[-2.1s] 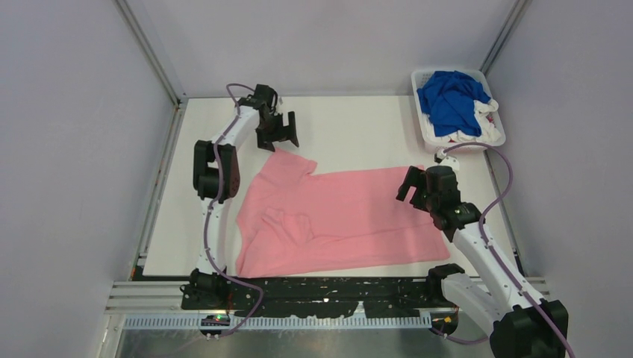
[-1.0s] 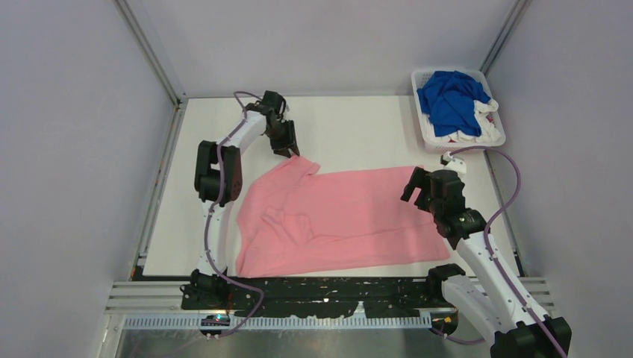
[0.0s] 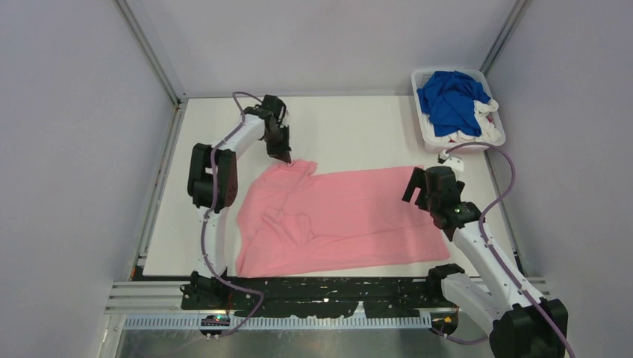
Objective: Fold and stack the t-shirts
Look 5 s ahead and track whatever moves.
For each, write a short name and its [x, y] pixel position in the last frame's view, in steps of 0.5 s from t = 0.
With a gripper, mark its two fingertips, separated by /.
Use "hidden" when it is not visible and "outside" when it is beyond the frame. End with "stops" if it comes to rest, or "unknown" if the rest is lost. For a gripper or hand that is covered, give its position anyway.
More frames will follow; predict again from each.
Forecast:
pink t-shirt: [336, 219] [336, 219] [336, 220] [336, 220] [336, 220] [338, 221] [339, 225] [340, 232] stops
robot's left gripper: [290, 161]/[290, 161] [289, 158]/[290, 158] [287, 167]/[288, 167] [286, 168]/[287, 168] [283, 170]/[284, 170] [285, 172]/[285, 172] [281, 194]/[281, 194] [268, 210]/[269, 210] [264, 222]/[265, 222] [254, 246]/[280, 248] [276, 217]/[303, 219]
robot's right gripper: [409, 192]/[437, 201] [407, 155]/[433, 165] [407, 158]/[430, 165] [411, 166]/[428, 170] [418, 171]/[422, 172] [421, 169]/[422, 170] [424, 182]/[424, 182] [430, 192]/[431, 192] [432, 197]/[434, 197] [419, 213]/[446, 224] [417, 196]/[444, 208]

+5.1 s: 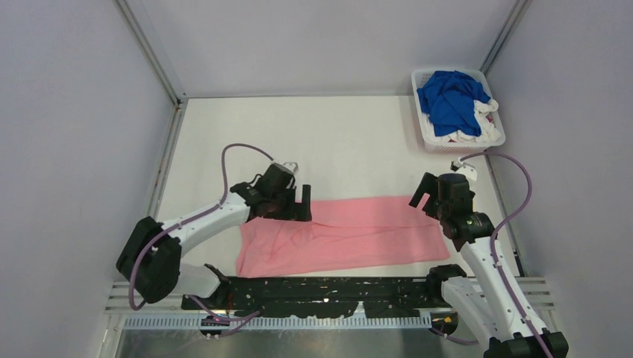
pink t-shirt: [340, 235] [340, 235] [340, 235] [341, 228] [343, 216] [348, 197] [352, 187] [338, 187] [326, 189] stops
robot's left gripper: [284, 216]/[310, 217] [301, 238]/[325, 246] [297, 242]/[321, 255] [275, 230]/[300, 227] [287, 195]/[309, 183] [310, 149]/[328, 133] [326, 129]/[337, 109] [321, 108]/[328, 89] [314, 100]/[323, 82] [307, 101]/[323, 89] [290, 186]/[313, 181]
robot's right gripper: [415, 196]/[443, 208] [412, 198]/[440, 209] [407, 198]/[434, 207] [386, 201]/[412, 206] [371, 210]/[395, 212] [374, 212]/[399, 215] [376, 217]/[402, 220] [325, 238]/[346, 232] [298, 235]/[319, 226] [328, 233]/[351, 226] [336, 247]/[359, 242]

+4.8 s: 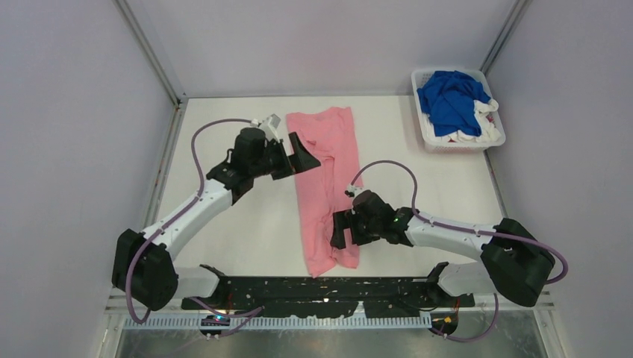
pink t-shirt: [326, 189] [329, 193] [330, 194] [330, 194] [330, 194] [330, 196] [329, 199] [328, 187] [328, 174] [328, 168] [328, 167]
robot's left gripper: [297, 168]/[318, 162] [283, 212]/[307, 209] [290, 270]/[311, 275] [301, 275]/[313, 278] [307, 274]/[308, 274] [303, 274]/[304, 275] [297, 277]/[298, 277] [304, 239]/[304, 239] [304, 192]/[305, 192] [300, 172]/[301, 172] [285, 161]/[309, 153]
robot's right gripper: [332, 245]/[355, 239] [343, 249]/[366, 246] [357, 249]/[381, 246] [359, 261]/[380, 259] [361, 271]/[378, 269] [364, 272]/[365, 272] [358, 283]/[359, 283] [351, 238]/[352, 238] [350, 191]/[351, 191] [351, 171]/[352, 171] [347, 154]/[368, 161]

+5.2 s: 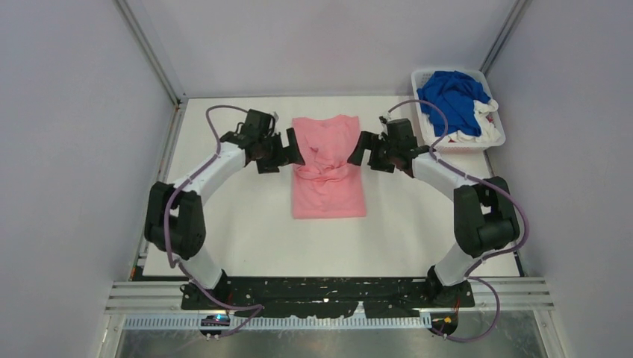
pink t-shirt: [328, 167] [328, 167] [328, 167] [328, 167] [328, 167] [327, 167] [327, 173] [324, 201] [324, 188] [323, 180] [323, 175]
robot's left gripper: [279, 170]/[304, 162] [261, 212]/[286, 203] [263, 216]/[287, 207] [282, 217]/[301, 210] [293, 216]/[303, 212] [299, 213]/[299, 213] [296, 217]/[296, 217] [285, 248]/[285, 248] [287, 205]/[288, 205] [290, 163]/[291, 163] [295, 147]/[295, 147]
robot's right gripper: [347, 162]/[369, 167] [308, 195]/[329, 190] [312, 152]/[333, 151] [346, 172]/[368, 174] [358, 194]/[381, 198] [353, 209]/[368, 212] [354, 215]/[356, 215] [353, 250]/[354, 250] [353, 212]/[354, 212] [357, 174]/[357, 175] [356, 158]/[357, 159]

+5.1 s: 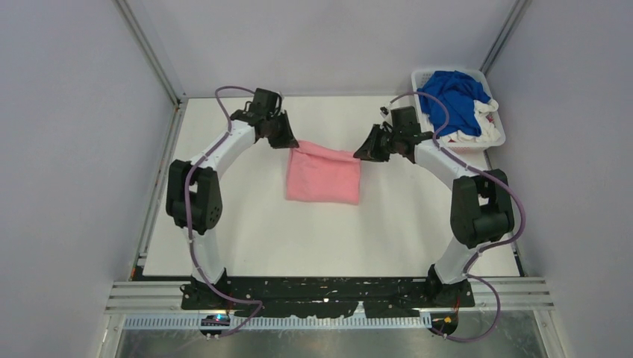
pink t-shirt: [323, 174] [324, 175] [324, 172] [325, 175] [328, 184] [329, 193] [328, 191] [312, 179] [268, 149] [229, 134] [222, 133]
robot's left gripper: [296, 145]/[297, 145] [292, 146]/[308, 140] [296, 144]/[317, 134] [306, 155]/[326, 143] [297, 178]/[319, 167] [285, 179]/[309, 170] [292, 194]/[306, 189] [288, 166]/[289, 166] [246, 131]/[246, 131] [203, 118]/[203, 118] [182, 111]/[209, 112]
robot's right gripper: [356, 156]/[357, 157] [350, 147]/[365, 155] [344, 148]/[362, 155] [336, 149]/[353, 159] [340, 163]/[357, 172] [349, 155]/[368, 161] [362, 174]/[383, 180] [370, 172]/[392, 177] [382, 171]/[407, 176] [390, 170]/[416, 175] [391, 170]/[418, 175]

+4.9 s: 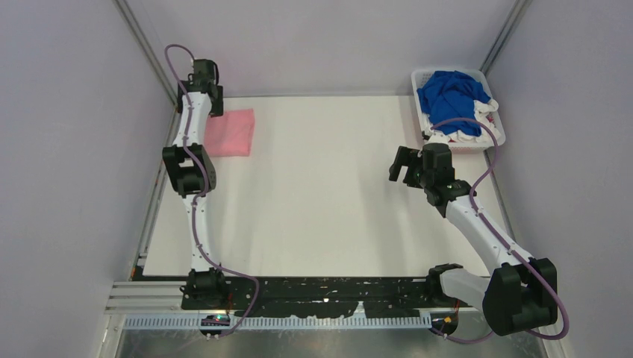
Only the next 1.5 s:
robot's left gripper: [184, 113]/[211, 115] [184, 108]/[214, 100] [241, 198]/[268, 192] [241, 196]/[268, 189]
robot's right gripper: [391, 170]/[418, 175] [391, 172]/[417, 177] [392, 185]/[417, 191] [395, 196]/[420, 203]

